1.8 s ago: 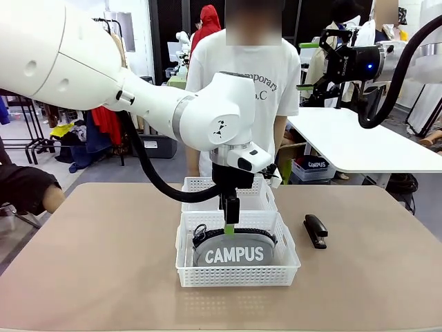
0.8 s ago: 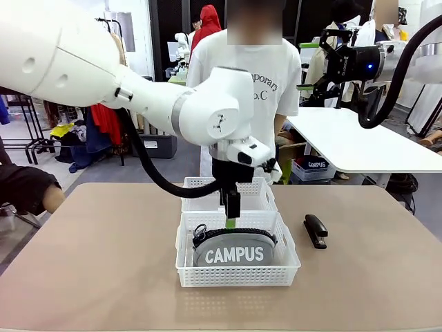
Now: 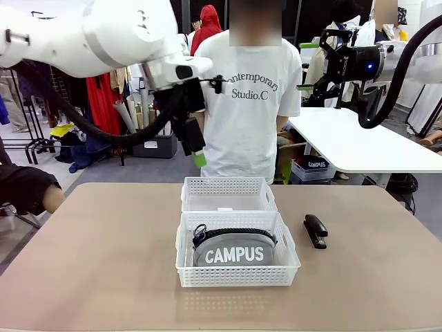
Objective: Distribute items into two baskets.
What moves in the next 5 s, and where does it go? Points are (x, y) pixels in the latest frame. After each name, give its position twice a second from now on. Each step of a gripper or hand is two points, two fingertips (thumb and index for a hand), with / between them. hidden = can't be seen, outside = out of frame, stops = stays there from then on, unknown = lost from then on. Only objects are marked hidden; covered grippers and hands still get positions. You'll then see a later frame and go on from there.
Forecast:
hand on the right: outside outside outside outside outside outside outside outside (281, 179)/(289, 188) (303, 183)/(323, 199) (295, 181)/(313, 202)
robot's left gripper: (200, 165)/(190, 154) (170, 145)/(151, 145) (168, 146)/(148, 145) (163, 135)/(141, 148) (141, 100)/(125, 126) (133, 84)/(124, 116) (129, 65)/(128, 101) (134, 55)/(135, 92) stops

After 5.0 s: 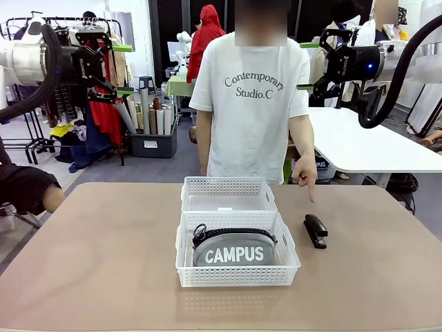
hand on the right: (295, 181)/(313, 202) (291, 178)/(308, 199) (289, 177)/(306, 199) (288, 177)/(305, 198) (287, 176)/(304, 197) (285, 176)/(303, 197) (285, 175)/(302, 195) (285, 176)/(301, 196) (288, 175)/(306, 196) (291, 175)/(307, 195) (292, 175)/(307, 194)
robot's right gripper: (297, 86)/(301, 48) (297, 86)/(301, 48) (297, 87)/(300, 48) (300, 116)/(286, 85) (330, 127)/(303, 113) (344, 129)/(315, 123) (345, 133)/(315, 128) (349, 166)/(320, 169) (351, 194)/(320, 192) (345, 213)/(314, 211) (341, 214)/(310, 212)

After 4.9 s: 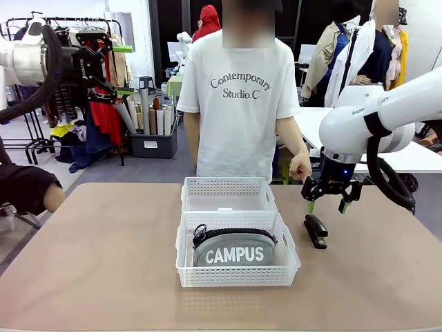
black stapler: (316, 231) (316, 231) (316, 231) (316, 231) (316, 231) (315, 225) (314, 199) (313, 168) (314, 136) (314, 118) (313, 117)
hand on the right: (292, 175)/(307, 194) (292, 175)/(307, 194) (292, 175)/(306, 194) (291, 175)/(307, 195) (289, 171)/(299, 189) (274, 173)/(275, 182) outside outside outside outside (273, 176)/(275, 182)
robot's right gripper: (340, 214)/(310, 212) (341, 217)/(310, 216) (337, 229)/(307, 227) (333, 232)/(311, 231) (327, 235)/(317, 234) (326, 229)/(316, 228) (324, 202)/(314, 201) (324, 170)/(313, 169) (326, 132)/(314, 131) (326, 113)/(314, 111) (325, 116)/(314, 114)

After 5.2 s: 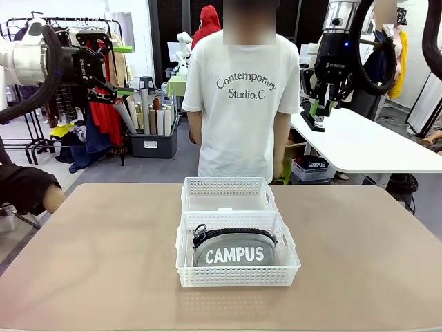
black stapler: (313, 118) (313, 118) (313, 118) (313, 118) (296, 121) (270, 124) (243, 130) (237, 138) (238, 139) (230, 156) (227, 178)
hand on the right: (273, 176)/(275, 182) (258, 115)/(257, 120) (244, 145)/(244, 173) (246, 146)/(248, 174) (243, 147)/(245, 176) (242, 147)/(243, 176) (243, 146)/(244, 174) (245, 146)/(246, 173) (246, 146)/(247, 173) (249, 149)/(248, 173) (249, 149)/(249, 174)
robot's right gripper: (325, 116)/(314, 114) (325, 116)/(314, 114) (325, 116)/(314, 114) (325, 116)/(314, 114) (313, 121)/(303, 120) (285, 120)/(278, 123) (252, 126)/(249, 131) (251, 135)/(249, 140) (251, 135)/(249, 140) (242, 150)/(243, 156) (237, 172)/(238, 177)

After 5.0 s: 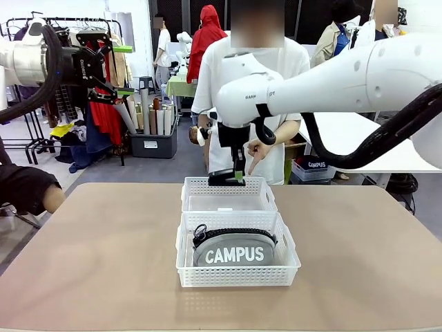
black stapler: (227, 178) (225, 194) (225, 203) stops
hand on the right: (249, 149)/(249, 174) (256, 147)/(254, 172) (271, 160)/(276, 169) outside outside outside outside outside outside outside outside
robot's right gripper: (237, 172)/(238, 177) (236, 189)/(237, 194) (235, 197)/(236, 202) (234, 197)/(235, 202) (234, 194)/(235, 202) (233, 185)/(235, 200) (235, 182)/(236, 196) (235, 183)/(236, 197) (235, 184)/(236, 198) (238, 175)/(237, 186) (257, 160)/(249, 164)

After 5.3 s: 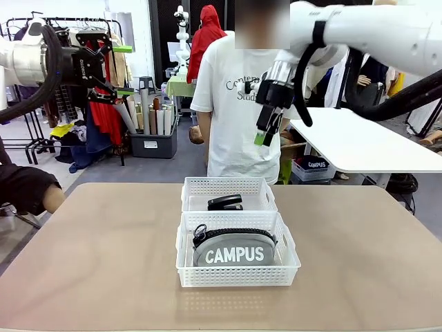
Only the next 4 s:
robot's right gripper: (267, 146)/(258, 144) (290, 135)/(280, 126) (293, 137)/(282, 128) (297, 118)/(291, 94) (325, 81)/(324, 45) (339, 79)/(342, 40) (347, 89)/(354, 50) (346, 94)/(353, 55) (346, 93)/(353, 55)

